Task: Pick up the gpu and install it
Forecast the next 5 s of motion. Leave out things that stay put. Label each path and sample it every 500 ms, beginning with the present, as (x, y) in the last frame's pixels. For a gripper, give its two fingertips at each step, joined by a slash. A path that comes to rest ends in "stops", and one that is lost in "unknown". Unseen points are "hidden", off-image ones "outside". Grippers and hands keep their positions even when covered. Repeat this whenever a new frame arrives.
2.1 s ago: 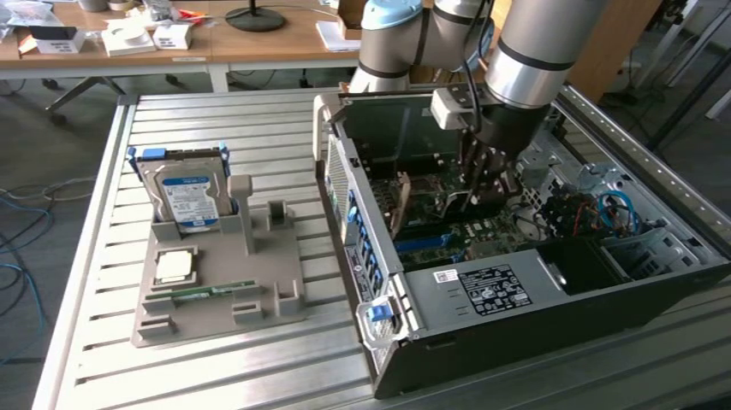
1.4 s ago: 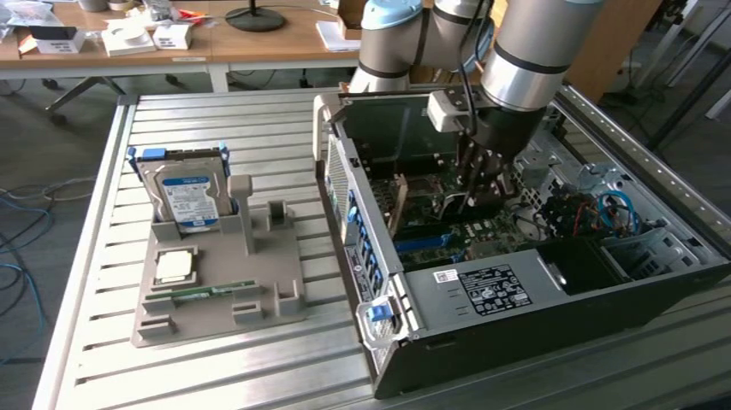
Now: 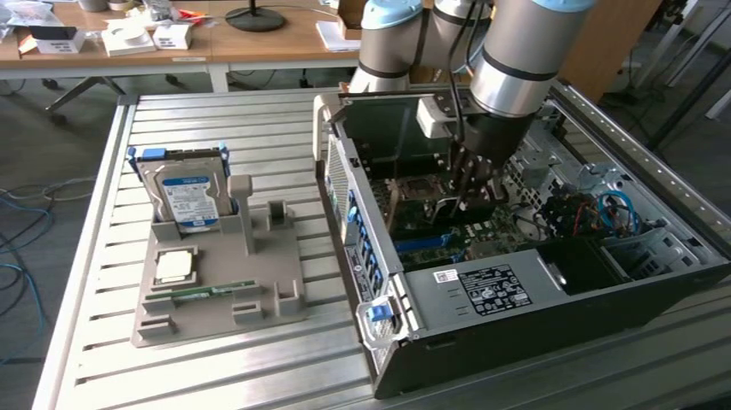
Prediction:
gripper: (455, 205)/(459, 214) (454, 206)/(458, 215) (451, 207)/(455, 216) (449, 209)/(453, 218) (448, 209)/(452, 218) (447, 211)/(451, 219) (445, 212)/(449, 221) stops

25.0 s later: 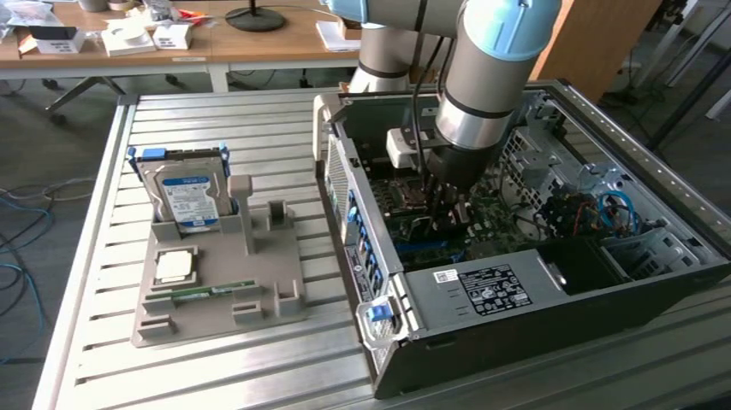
gripper: (430, 223)/(433, 232) (429, 223)/(433, 232) (428, 219)/(435, 235) (429, 217)/(435, 234) (431, 210)/(437, 226) (434, 199)/(441, 216) (437, 188)/(444, 205) (441, 176)/(448, 193) (444, 168)/(451, 185) stops

